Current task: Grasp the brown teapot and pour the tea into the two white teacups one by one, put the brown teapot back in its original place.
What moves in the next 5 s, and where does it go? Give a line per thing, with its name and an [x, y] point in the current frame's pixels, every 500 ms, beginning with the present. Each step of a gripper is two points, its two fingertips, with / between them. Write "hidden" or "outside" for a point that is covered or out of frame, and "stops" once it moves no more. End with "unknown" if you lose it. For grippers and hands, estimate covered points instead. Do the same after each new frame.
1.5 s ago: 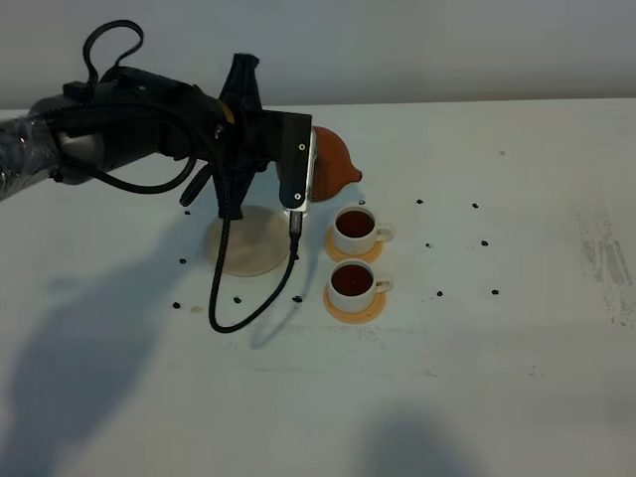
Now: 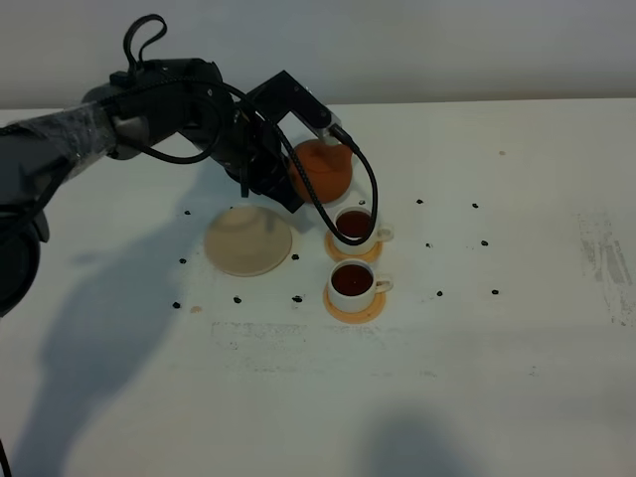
brown teapot: [318, 172] [303, 165] [287, 158] [265, 179] [238, 220] [232, 230] [230, 229] [229, 229] [228, 236] [227, 244] [226, 245]
large round beige coaster: [248, 241] [248, 241] [248, 241] [248, 241] [248, 241] [248, 241] [245, 246] [241, 251] stops
black robot gripper: [295, 200]/[286, 191] [279, 198]/[270, 188] [264, 196]/[254, 185] [243, 217]/[232, 206] [219, 253]/[206, 243] [214, 261]/[200, 252] [212, 261]/[198, 252] [211, 261]/[197, 252] [209, 268]/[195, 258] [207, 276]/[193, 266] [207, 276]/[192, 265]

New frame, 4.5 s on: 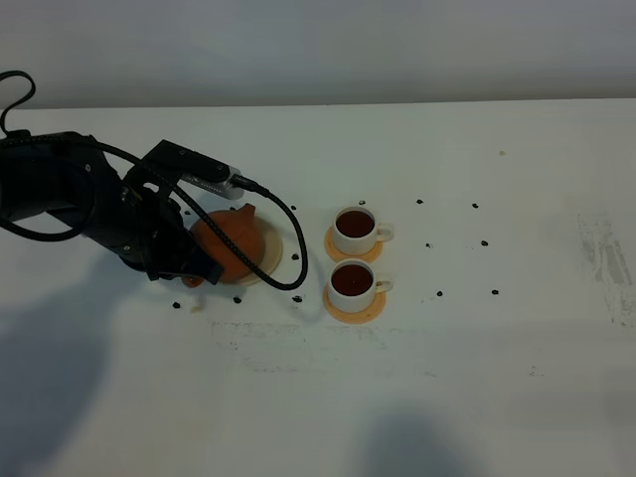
black robot gripper: [207, 276]/[193, 266] [207, 276]/[193, 266] [207, 270]/[182, 248] [173, 236]/[142, 218] outside outside outside outside outside outside outside

